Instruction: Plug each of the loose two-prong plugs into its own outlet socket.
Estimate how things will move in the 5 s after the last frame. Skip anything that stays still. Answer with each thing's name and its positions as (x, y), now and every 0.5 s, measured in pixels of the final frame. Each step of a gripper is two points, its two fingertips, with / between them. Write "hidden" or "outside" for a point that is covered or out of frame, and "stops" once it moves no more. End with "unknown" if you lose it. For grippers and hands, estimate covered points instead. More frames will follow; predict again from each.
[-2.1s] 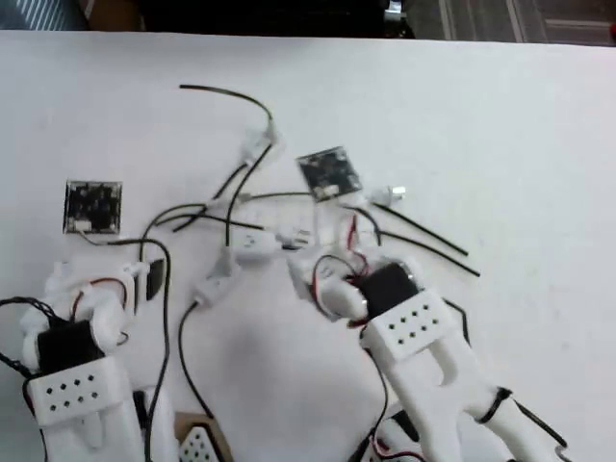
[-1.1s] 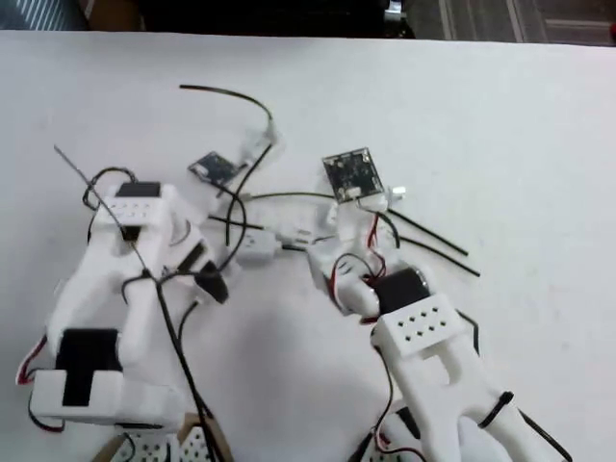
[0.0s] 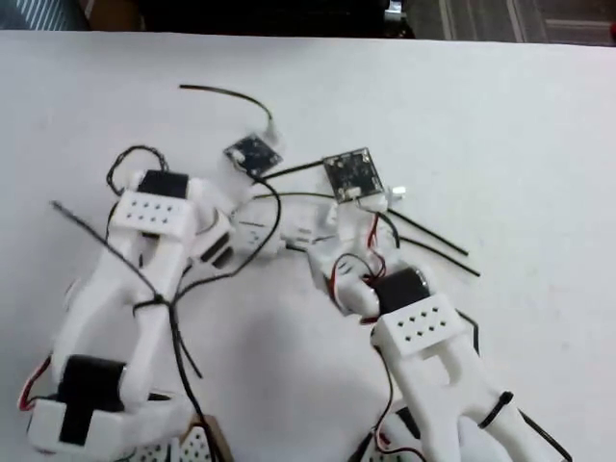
white outlet socket with black cord: (214, 243) (209, 223) (203, 197) (204, 161) (211, 133) (215, 133) (204, 128) (200, 125) stops
white two-prong plug with black cord: (233, 218) (226, 197) (219, 172) (217, 138) (225, 112) (231, 114) (219, 106) (212, 105) stops
white outlet socket with black cord: (262, 149) (262, 149) (262, 149) (263, 150) (258, 145) (249, 136) (245, 136) (245, 136) (249, 136) stops
white two-prong plug with black cord: (271, 132) (271, 132) (271, 132) (271, 132) (261, 125) (244, 113) stops
left gripper: (204, 238)/(223, 260) (199, 217)/(219, 237) (194, 189)/(214, 206) (194, 154)/(215, 168) (201, 126)/(222, 141) (205, 126)/(226, 145) (195, 122)/(218, 151) (186, 138)/(205, 184) (214, 176)/(229, 224) (238, 200)/(250, 245) (251, 213)/(260, 253)
right gripper: (321, 250)/(345, 241) (322, 252)/(345, 242) (323, 253)/(346, 244) (323, 254)/(346, 244) (323, 254)/(346, 244) (323, 254)/(346, 244) (323, 254)/(346, 244) (323, 254)/(346, 244) (362, 239)/(387, 232) (384, 227)/(409, 223) (391, 221)/(416, 219)

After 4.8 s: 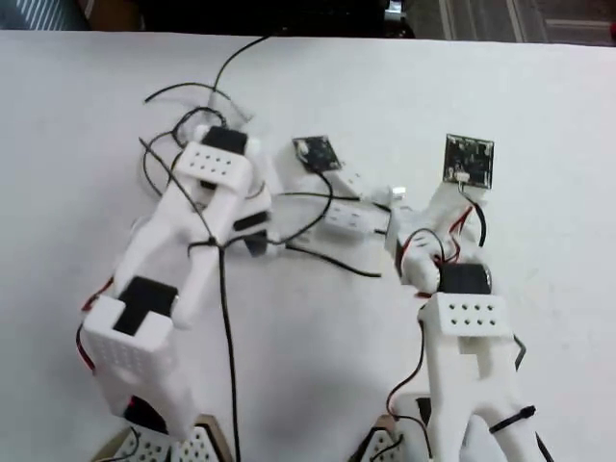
white outlet socket with black cord: (259, 242) (262, 232) (260, 219) (260, 265) (252, 267) (238, 252) (238, 252) (238, 252) (255, 286) (255, 293) (254, 294)
white two-prong plug with black cord: (288, 234) (291, 220) (285, 210) stops
left gripper: (248, 212)/(258, 255) (255, 216)/(262, 250) (254, 205)/(261, 240) (256, 247)/(260, 283) (249, 251)/(258, 287) (228, 212)/(247, 242) (227, 225)/(243, 256) (226, 239)/(239, 270) (243, 272)/(257, 308) (220, 271)/(242, 301) (151, 261)/(181, 268)
right gripper: (391, 221)/(416, 219) (391, 221)/(416, 219) (391, 221)/(416, 219) (391, 221)/(416, 219) (391, 221)/(416, 219) (387, 221)/(412, 219) (387, 221)/(412, 219) (387, 221)/(412, 219) (387, 221)/(412, 219) (387, 221)/(412, 219) (353, 232)/(379, 223)

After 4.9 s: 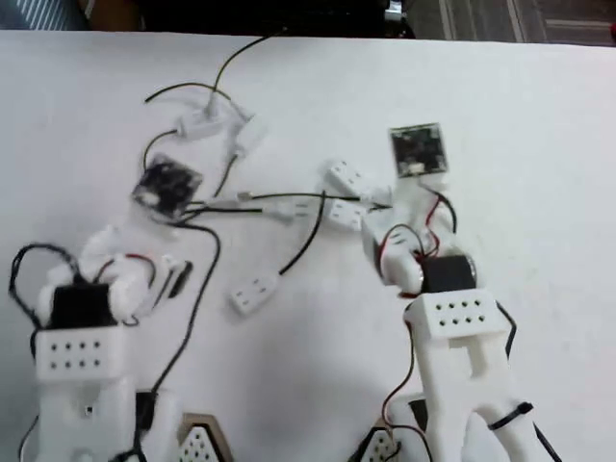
white two-prong plug with black cord: (226, 202) (226, 202) hidden hidden hidden hidden (243, 200) (281, 234) (309, 267) (315, 274) (315, 274)
left gripper: (157, 255)/(189, 264) (127, 286)/(152, 283) (130, 292)/(154, 290) (130, 292)/(155, 291) (130, 293)/(155, 292) (130, 291)/(154, 289) stops
right gripper: (371, 229)/(397, 222) (285, 245)/(307, 226) (226, 221)/(246, 199) (219, 218)/(239, 195) (223, 212)/(236, 198) (226, 205)/(238, 192) (238, 204)/(251, 193) (275, 239)/(289, 228) (303, 272)/(317, 261) (309, 279)/(322, 268) (309, 279)/(322, 269)

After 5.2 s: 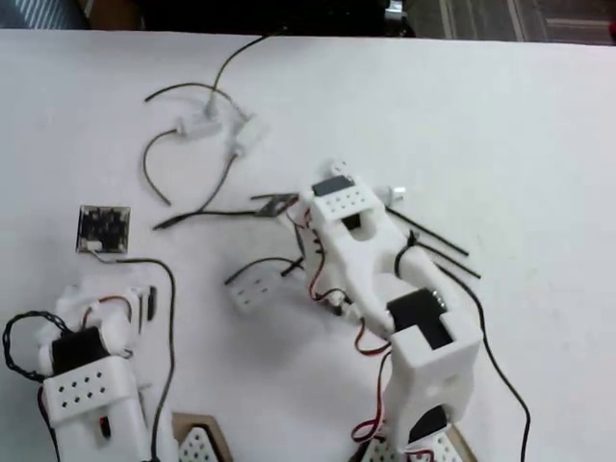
white two-prong plug with black cord: (315, 274) (310, 231) (294, 237) (274, 256) (255, 274) (241, 288) (242, 286) (242, 285) (242, 285) (246, 282) (252, 277)
left gripper: (130, 289)/(154, 286) (130, 289)/(154, 286) (130, 289)/(154, 286) (130, 289)/(154, 286) (130, 289)/(154, 286) (130, 289)/(154, 286) (130, 289)/(154, 286) (156, 263)/(189, 264) (182, 237)/(225, 243) (172, 229)/(219, 233) (138, 234)/(187, 232)
right gripper: (309, 279)/(322, 269) (304, 236)/(318, 225) (287, 241)/(302, 231) (267, 258)/(282, 249) (246, 275)/(263, 267) (233, 288)/(248, 279) (236, 288)/(250, 279) (234, 286)/(250, 278) (233, 285)/(249, 277) (234, 285)/(251, 276) (237, 287)/(255, 276)

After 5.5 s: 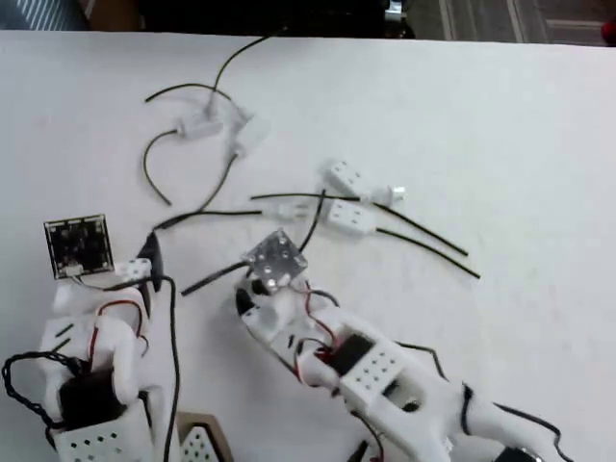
white outlet socket with black cord: (254, 294) (255, 291) (262, 286) (267, 284) (267, 284) (266, 284) (262, 284) (252, 282) (249, 278) stops
white two-prong plug with black cord: (258, 272) (251, 274) (255, 274) (261, 277) (262, 282) (260, 286) (243, 287) (225, 299) (222, 296) (224, 288) (224, 287)
right gripper: (240, 289)/(258, 276) (240, 290)/(258, 273) (244, 285)/(267, 269) (250, 285)/(275, 268) (253, 289)/(279, 271) (255, 290)/(282, 273) (253, 283)/(280, 271) (239, 268)/(267, 260) (234, 263)/(264, 257) (237, 269)/(265, 264) (237, 271)/(264, 267)

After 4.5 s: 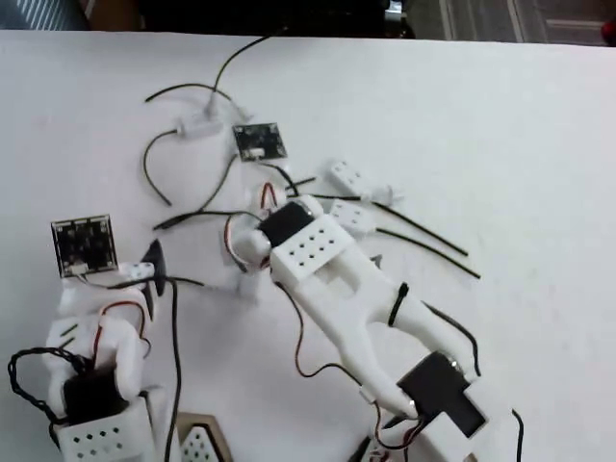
white outlet socket with black cord: (250, 277) (250, 277) (250, 281) (254, 247) (261, 229) (268, 215) (278, 202) (298, 177) (311, 152) (310, 146) (303, 147)
white two-prong plug with black cord: (224, 288) (224, 287) (225, 292) (221, 256) (226, 238) (232, 225) (240, 215) (257, 191) (273, 161) (279, 154) (278, 158)
left gripper: (109, 244)/(158, 239) (109, 244)/(158, 239) (109, 244)/(158, 239) (113, 232)/(163, 227) (125, 218)/(178, 217) (140, 204)/(195, 208) (157, 194)/(212, 203) (151, 213)/(203, 221) (137, 236)/(187, 239) (135, 245)/(184, 247) (136, 246)/(185, 249)
right gripper: (237, 269)/(265, 264) (237, 271)/(264, 267) (238, 272)/(264, 270) (242, 239)/(269, 238) (248, 214)/(277, 217) (254, 193)/(286, 198) (262, 174)/(297, 182) (285, 148)/(319, 159) (300, 123)/(330, 137) (299, 123)/(327, 133) (292, 132)/(319, 136)

